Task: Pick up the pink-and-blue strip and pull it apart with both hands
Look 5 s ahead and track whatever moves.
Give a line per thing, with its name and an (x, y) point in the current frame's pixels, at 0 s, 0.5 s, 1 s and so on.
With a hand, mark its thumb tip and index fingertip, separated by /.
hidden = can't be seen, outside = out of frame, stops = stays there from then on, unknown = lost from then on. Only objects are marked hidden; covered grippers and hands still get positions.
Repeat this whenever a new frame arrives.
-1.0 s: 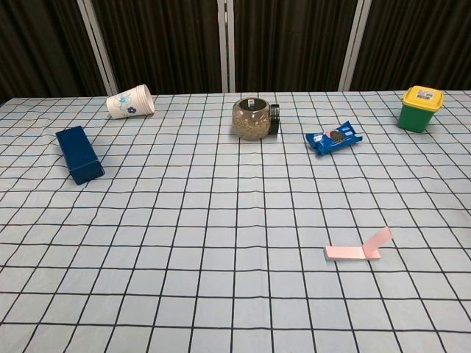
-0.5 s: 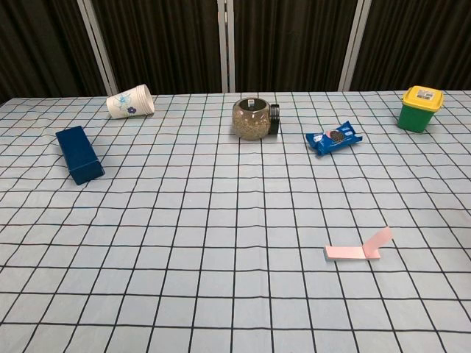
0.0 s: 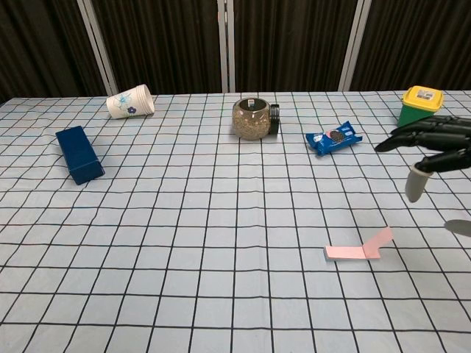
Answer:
pink-and-blue sticky note pad: (352, 253) (352, 253) (352, 253) (352, 253) (356, 254) (333, 233) (276, 187) (238, 154) (226, 159) (219, 162) (215, 155)
pink paper strip: (376, 242) (378, 242) (378, 242) (378, 242) (374, 242) (347, 207) (286, 147) (248, 108) (235, 109) (224, 113) (224, 105)
left robot hand: outside outside outside outside outside outside (0, 156)/(21, 100) (102, 172)/(122, 125) (176, 189)/(190, 150) (208, 194)/(214, 157) (216, 177)/(216, 160)
right robot hand: (446, 225)/(412, 200) (395, 249)/(366, 235) (389, 251)/(362, 240) (386, 240)/(369, 235) (380, 234)/(375, 235) (350, 194)/(345, 195) (292, 129)/(286, 130) (252, 89)/(247, 90) (238, 90)/(235, 90) (227, 94)/(224, 93) (229, 84)/(224, 85)

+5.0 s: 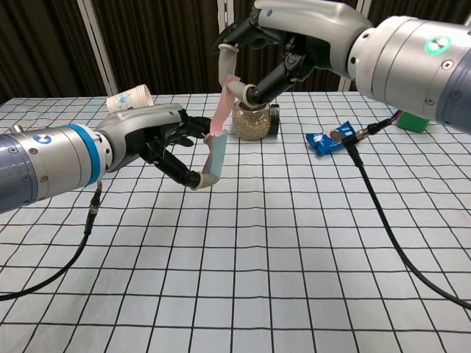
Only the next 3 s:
pink-and-blue sticky note pad: (215, 155) (216, 151) (212, 148) (206, 196) (192, 238) stops
pink paper strip: (224, 105) (230, 101) (232, 101) (259, 86) (333, 100) (331, 174) (331, 174)
left robot hand: (216, 177)/(216, 160) (218, 173)/(215, 155) (213, 165)/(211, 152) (198, 173)/(196, 166) (154, 181)/(152, 176) (79, 160)/(91, 78) outside
right robot hand: (229, 84)/(224, 85) (235, 80)/(230, 80) (237, 79)/(233, 78) (262, 68)/(257, 68) (335, 82)/(330, 84) (418, 160)/(371, 74) outside

